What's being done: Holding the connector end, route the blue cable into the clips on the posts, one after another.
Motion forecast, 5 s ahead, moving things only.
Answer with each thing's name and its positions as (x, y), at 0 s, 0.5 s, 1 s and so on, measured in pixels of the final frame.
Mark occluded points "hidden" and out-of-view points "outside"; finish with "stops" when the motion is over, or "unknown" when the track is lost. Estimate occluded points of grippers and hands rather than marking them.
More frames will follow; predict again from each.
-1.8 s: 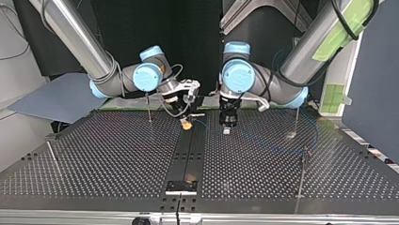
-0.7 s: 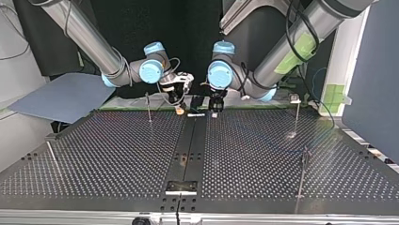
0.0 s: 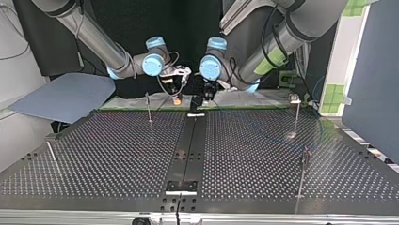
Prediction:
blue cable: (259, 131) (258, 125) (256, 122) (256, 120) (255, 116) (249, 114) (241, 109) (241, 109) (241, 109) (236, 109) (230, 109)
robot's left gripper: (205, 102) (204, 92) (200, 91) (199, 82) (196, 75) (190, 72) (180, 67) (179, 73) (175, 77) (171, 79) (161, 81)
robot's right gripper: (178, 98) (173, 93) (170, 89) (168, 80) (163, 77) (155, 77) (144, 78) (143, 78) (144, 82) (133, 86) (127, 87)

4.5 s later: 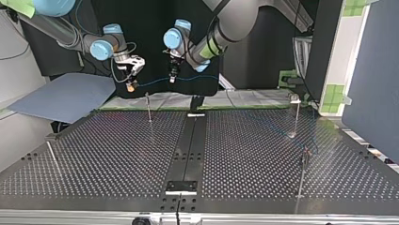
blue cable: (236, 109) (230, 109) (227, 110) (227, 111) (225, 111) (221, 112) (221, 111) (221, 112) (222, 114) (222, 117) (222, 119)
robot's left gripper: (171, 79) (161, 81) (163, 83) (162, 86) (157, 86) (155, 90) (150, 88) (154, 90) (160, 97) (155, 100) (158, 100)
robot's right gripper: (133, 86) (127, 87) (126, 87) (125, 86) (122, 90) (118, 90) (116, 90) (116, 91) (121, 92) (119, 96) (118, 96)

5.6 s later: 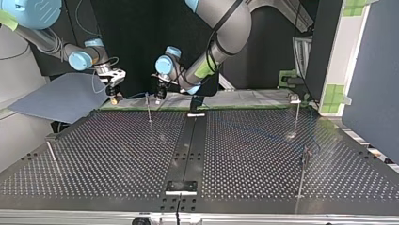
robot's left gripper: (157, 101) (156, 105) (158, 105) (161, 109) (158, 106) (157, 105) (160, 103) (158, 101) (156, 101) (159, 93) (153, 89)

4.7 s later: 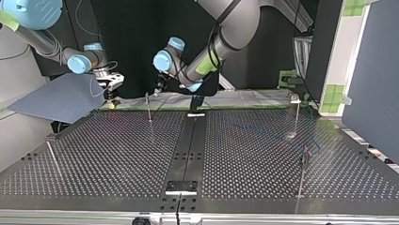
robot's left gripper: (157, 91) (153, 88) (153, 88) (153, 88) (154, 88) (152, 91) (151, 95) (157, 93) (170, 92) (183, 91) (190, 84)

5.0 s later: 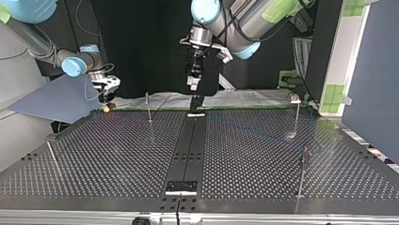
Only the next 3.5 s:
robot's left gripper: (190, 84) (198, 76) (206, 65) (209, 58) stops
robot's right gripper: (110, 106) (100, 114) (95, 123) stops

